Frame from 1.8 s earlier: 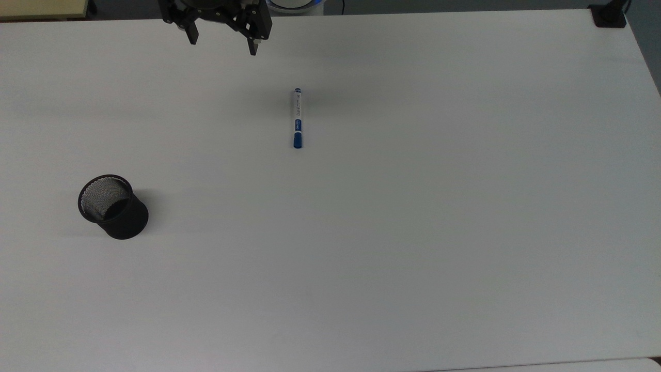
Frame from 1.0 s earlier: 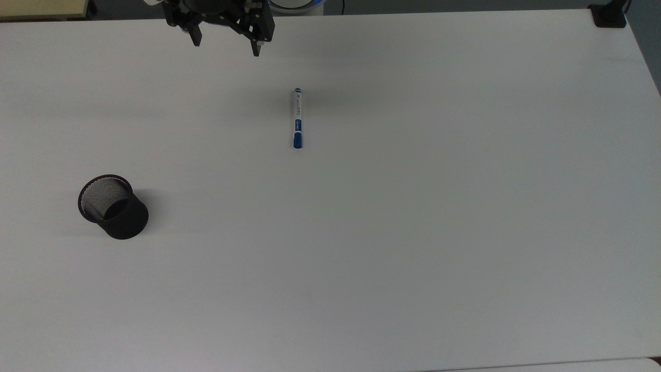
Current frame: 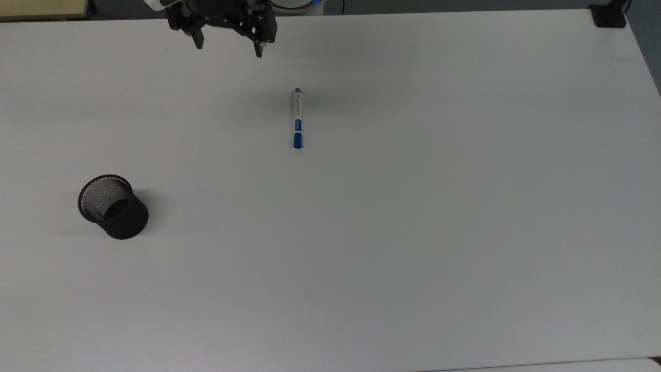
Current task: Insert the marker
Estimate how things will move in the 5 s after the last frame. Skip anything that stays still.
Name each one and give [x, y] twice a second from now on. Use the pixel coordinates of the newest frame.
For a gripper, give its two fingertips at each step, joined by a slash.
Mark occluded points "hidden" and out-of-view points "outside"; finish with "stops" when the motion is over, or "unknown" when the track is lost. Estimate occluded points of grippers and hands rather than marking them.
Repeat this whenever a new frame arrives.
blue and white marker: [297, 119] [297, 119] [297, 119] [297, 119] [297, 119] [297, 119] [297, 119] [297, 119] [297, 119] [295, 118] [277, 119]
gripper: [203, 46]/[257, 53] [228, 75]/[279, 78] [250, 94]/[294, 95] [253, 120]/[295, 123] [273, 127]/[311, 130] [281, 138]/[307, 141] [282, 142]/[307, 145] [288, 144]/[306, 147] [294, 145]/[302, 147] [294, 144]/[302, 145] [271, 145]/[280, 147]

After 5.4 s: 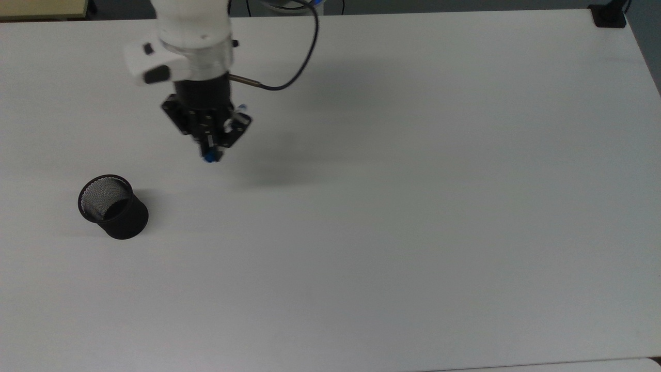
blue and white marker: [226, 132] [140, 151] [88, 171] [71, 200] [76, 209] [108, 213] stops
gripper: [207, 155]/[217, 158] [112, 163]/[122, 167] [54, 181]/[64, 186] [40, 208]/[49, 214] [46, 218]/[56, 223] [59, 217]/[78, 228] [52, 206]/[81, 224] [119, 163]/[150, 181] [180, 113]/[225, 129] [208, 84]/[259, 95] [208, 77]/[261, 81]

